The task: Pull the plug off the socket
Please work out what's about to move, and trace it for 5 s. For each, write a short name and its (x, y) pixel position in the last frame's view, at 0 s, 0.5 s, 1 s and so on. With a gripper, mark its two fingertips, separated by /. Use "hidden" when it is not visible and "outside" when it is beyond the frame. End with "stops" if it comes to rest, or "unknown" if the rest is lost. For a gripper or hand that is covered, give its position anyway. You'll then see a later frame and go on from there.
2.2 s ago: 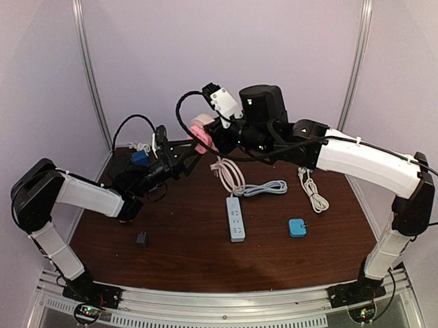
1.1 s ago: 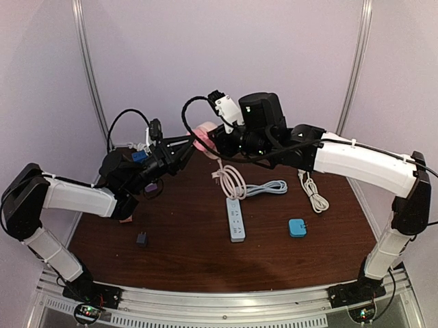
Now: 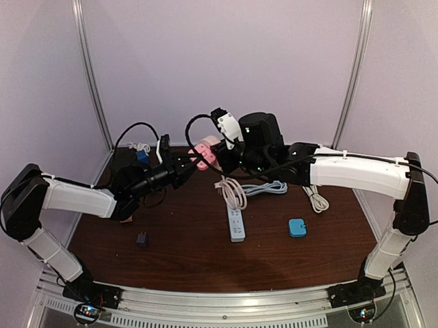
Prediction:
pink square plug adapter: (202, 156) (199, 163) (192, 176) (191, 198) (194, 209) (196, 214) (201, 215) (202, 219) stops
round pale pink socket: (213, 150) (236, 142) (216, 147) (214, 153) (217, 161) stops
robot's left gripper: (201, 159)/(201, 156) (198, 165)/(198, 162) (191, 178)/(193, 176) (190, 201)/(193, 200) (192, 211)/(195, 209) (195, 217)/(197, 216) (201, 217)/(204, 215) (199, 220)/(204, 218) (190, 219)/(202, 216) (169, 185)/(187, 183) (134, 177)/(152, 174)
robot's right gripper: (214, 148)/(221, 143) (238, 137)/(245, 136) (223, 139)/(228, 141) (221, 147)/(225, 150) (222, 148)/(232, 156) (224, 147)/(240, 156) (232, 148)/(251, 155) (240, 154)/(260, 160) (246, 156)/(266, 161) (249, 152)/(271, 155) (247, 154)/(269, 157)

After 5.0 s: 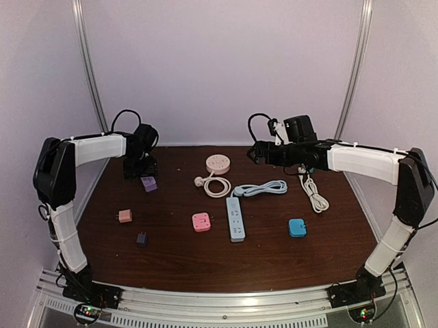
purple power strip: (145, 176) (145, 176) (145, 177) (152, 186) (172, 205) (178, 213) stops
robot's left gripper: (134, 177)/(152, 174) (139, 180)/(155, 177) (142, 182)/(154, 179) (149, 190)/(161, 188) (170, 213)/(183, 214) (167, 216)/(189, 219) (164, 194)/(187, 195) (169, 185)/(191, 187) (173, 190)/(190, 192) stops
robot's right gripper: (247, 154)/(269, 157) (245, 156)/(266, 159) (242, 158)/(264, 161) (240, 159)/(261, 161) (232, 163)/(253, 164) (228, 166)/(250, 167) (228, 166)/(250, 167) (229, 169)/(251, 171) (229, 171)/(251, 173) (214, 183)/(221, 184) (194, 200)/(194, 201)

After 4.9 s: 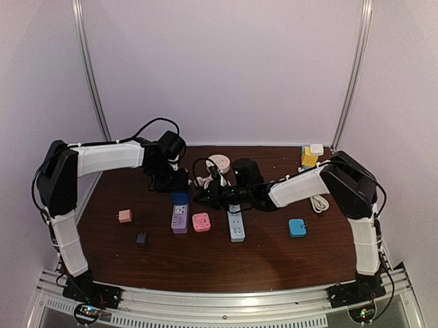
dark blue cube adapter: (180, 194) (179, 193) (179, 190) (177, 187) (149, 180) (125, 183) (125, 191) (127, 191) (131, 191) (138, 193) (138, 193)
robot's left gripper: (172, 191)/(188, 190) (172, 192)/(188, 190) (172, 190)/(189, 189) (169, 183)/(185, 183) (137, 177)/(153, 177) (118, 178)/(133, 182) (120, 184)/(134, 191) (120, 182)/(139, 192) (128, 182)/(148, 189) (134, 182)/(155, 186) (140, 173)/(162, 174)
robot's right gripper: (194, 200)/(194, 201) (181, 215)/(181, 215) (182, 214)/(182, 214) (182, 213)/(182, 213) (181, 206)/(181, 207) (208, 162)/(219, 165) (233, 158)/(246, 161) (235, 160)/(248, 163) (236, 163)/(250, 165) (241, 163)/(255, 165) (282, 149)/(295, 154)

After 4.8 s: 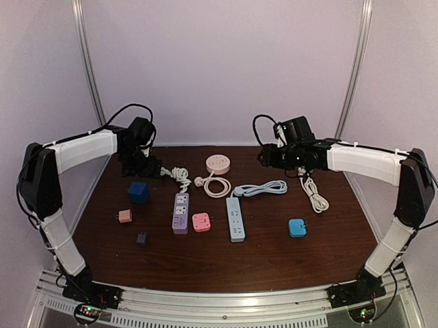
white square plug adapter: hidden (316, 149) (316, 149) (315, 148) (309, 150) (286, 156) (261, 171) (247, 180) (245, 179) (247, 175) (249, 169)
yellow cube adapter: hidden (309, 157) (309, 157) (309, 157) (304, 158) (282, 165) (257, 183) (245, 192) (245, 192) (247, 190) (248, 189)
teal power strip: hidden (307, 161) (307, 161) (307, 161) (302, 162) (279, 166) (251, 182) (239, 190) stops
pale blue power strip: (235, 219) (235, 219) (235, 219) (235, 219) (235, 219) (235, 219) (228, 222) stops
robot's left gripper: (136, 174)/(159, 176) (151, 178)/(174, 180) (162, 181)/(185, 183) (164, 183)/(187, 183) (168, 183)/(191, 183) (175, 182)/(198, 182) (189, 182)/(212, 182) (213, 189)/(231, 188) (219, 189)/(234, 187) (217, 193)/(232, 191) (215, 191)/(231, 190)
robot's right gripper: (259, 157)/(273, 160) (308, 143)/(320, 150) (322, 144)/(330, 154) (317, 146)/(321, 153) (313, 146)/(314, 149) (289, 153)/(289, 156) (261, 167)/(261, 170) (245, 178)/(246, 181) (246, 176)/(247, 179) (251, 173)/(251, 176) (251, 165)/(251, 168)

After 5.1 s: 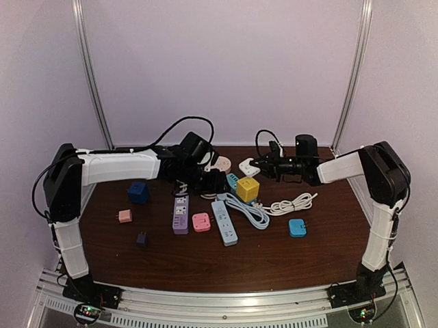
white square plug adapter: (250, 167) (275, 161) (299, 167) (302, 172) stops
robot's left gripper: (214, 191)/(230, 190) (208, 187)/(224, 186) (202, 187)/(219, 187) (201, 189)/(217, 189) (201, 189)/(217, 189) (200, 188)/(217, 188) (216, 179)/(232, 174) (232, 177)/(236, 173) (236, 180)/(236, 180) stops
robot's right gripper: (251, 163)/(252, 166) (274, 153)/(277, 154) (298, 162)/(301, 163) (301, 168)/(305, 167) (295, 171)/(304, 170) (278, 166)/(294, 165) (260, 166)/(281, 165) (255, 164)/(276, 162) (247, 174)/(268, 168) (242, 186)/(262, 177) (242, 189)/(258, 182)

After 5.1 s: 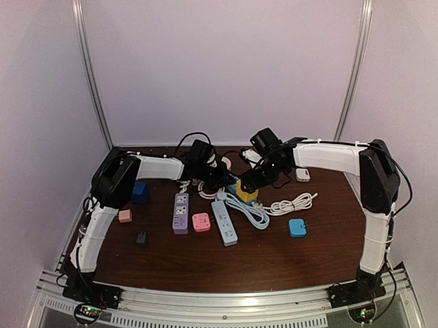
yellow cube adapter: (247, 190) (247, 190) (247, 190) (244, 176) (251, 169) (262, 164) (264, 170) (264, 176) (267, 177) stops
robot's left gripper: (235, 182)/(235, 182) (234, 182)/(234, 182) (234, 183)/(234, 183) (234, 184)/(234, 184) (233, 181)/(233, 181) (227, 163)/(227, 163) (215, 181)/(215, 181) (212, 181)/(212, 181) (208, 176)/(208, 176) (195, 170)/(198, 169) (153, 158)/(172, 157)
robot's right gripper: (242, 190)/(258, 182) (243, 191)/(256, 185) (243, 191)/(256, 185) (240, 178)/(253, 172) (247, 169)/(261, 163) (265, 159)/(277, 161) (260, 170)/(269, 176) (263, 173)/(272, 179) (264, 173)/(276, 181) (271, 165)/(286, 173) (283, 157)/(304, 162)

